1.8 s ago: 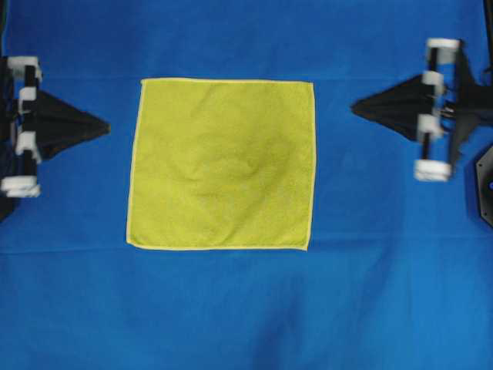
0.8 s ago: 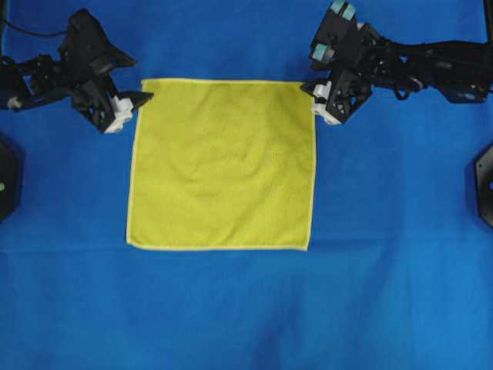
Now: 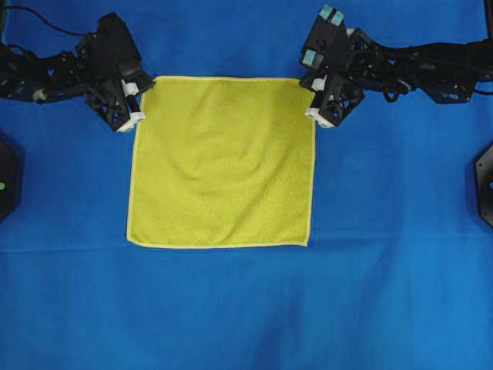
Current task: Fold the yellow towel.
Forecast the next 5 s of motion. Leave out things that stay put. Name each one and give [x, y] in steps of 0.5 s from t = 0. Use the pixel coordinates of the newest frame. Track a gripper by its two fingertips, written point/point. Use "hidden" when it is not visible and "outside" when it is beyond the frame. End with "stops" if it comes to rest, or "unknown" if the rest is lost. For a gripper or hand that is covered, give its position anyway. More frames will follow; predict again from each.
yellow towel: [223, 163] [223, 160] [221, 177] [220, 191] [220, 199] [220, 205] [221, 205] [221, 205] [222, 202] [226, 195] [229, 188]
robot's left gripper: [150, 83]/[152, 89] [144, 75]/[146, 81] [143, 97]/[145, 103] [133, 181]/[133, 187] [131, 222]/[131, 229] [132, 222]/[129, 256] [141, 188]/[141, 220] [144, 155]/[147, 186] [140, 156]/[143, 184] [139, 168]/[139, 174] [144, 161]/[145, 167]
robot's right gripper: [301, 90]/[306, 78] [302, 85]/[308, 72] [299, 97]/[305, 84] [301, 181]/[303, 167] [302, 215]/[304, 200] [304, 248]/[305, 209] [296, 210]/[303, 168] [301, 182]/[313, 143] [303, 179]/[314, 145] [306, 170]/[310, 158] [310, 156]/[315, 143]

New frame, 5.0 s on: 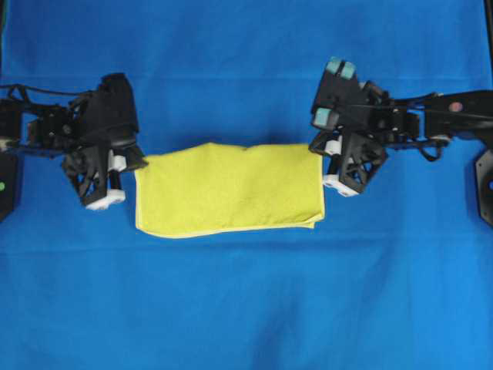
yellow towel: [229, 189] [231, 163] [250, 146] [266, 137] [283, 139] [323, 140] [302, 147] [278, 157] [264, 157] [255, 162] [253, 163]
robot's left gripper: [144, 161]/[145, 167] [143, 163]/[144, 170] [165, 189]/[164, 197] [240, 231]/[239, 239] [269, 238]/[267, 246] [342, 248]/[340, 256] [289, 240]/[288, 247] [256, 239]/[255, 246] [255, 221]/[248, 266] [208, 210]/[201, 260] [156, 158]/[146, 215]
robot's right gripper: [310, 157]/[314, 143] [317, 139]/[321, 124] [321, 90]/[328, 78] [290, 41]/[298, 28] [295, 37]/[303, 24] [341, 40]/[350, 27] [290, 47]/[297, 34] [265, 53]/[271, 40] [251, 71]/[269, 31] [264, 74]/[283, 31] [321, 96]/[336, 46]

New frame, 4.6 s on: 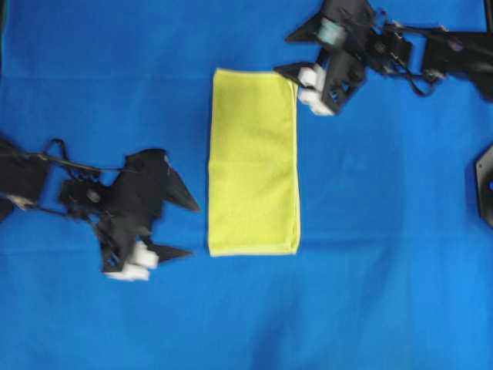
yellow towel: [253, 163] [253, 163] [253, 163] [253, 163] [253, 163] [253, 162] [253, 161] [253, 167] [253, 173] [253, 179] [253, 192]
robot's left gripper: [197, 206]/[190, 257] [143, 142]/[135, 199] [126, 118]/[123, 172] [154, 79]/[163, 129] [204, 51]/[220, 90] [214, 56]/[231, 90] [228, 76]/[231, 82] [230, 61]/[232, 67] [228, 64]/[230, 71] [220, 150]/[220, 157] [216, 211]/[215, 218]
robot's right gripper: [274, 78]/[292, 33] [335, 103]/[348, 53] [347, 113]/[357, 63] [307, 83]/[327, 40] [286, 90]/[306, 53] [281, 100]/[300, 65] [284, 94]/[292, 80] [285, 80]/[293, 66] [288, 75]/[296, 61] [289, 148]/[293, 131] [286, 207]/[287, 190]

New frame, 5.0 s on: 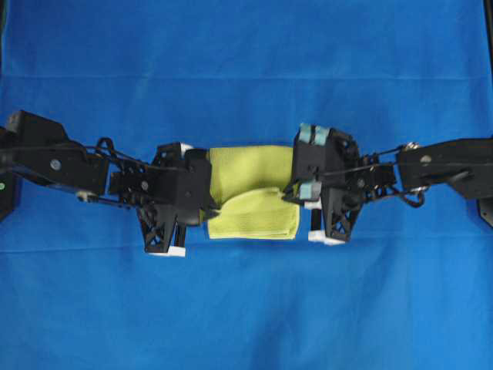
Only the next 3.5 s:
robot's left gripper: [216, 208]/[215, 215] [220, 222]/[219, 230] [221, 203]/[215, 247] [199, 192]/[192, 237] [127, 164]/[115, 216] [80, 143]/[73, 190] stops
robot's right gripper: [286, 204]/[288, 186] [286, 214]/[287, 197] [287, 237]/[289, 193] [310, 231]/[308, 179] [375, 185]/[374, 130] [412, 179]/[411, 129] stops

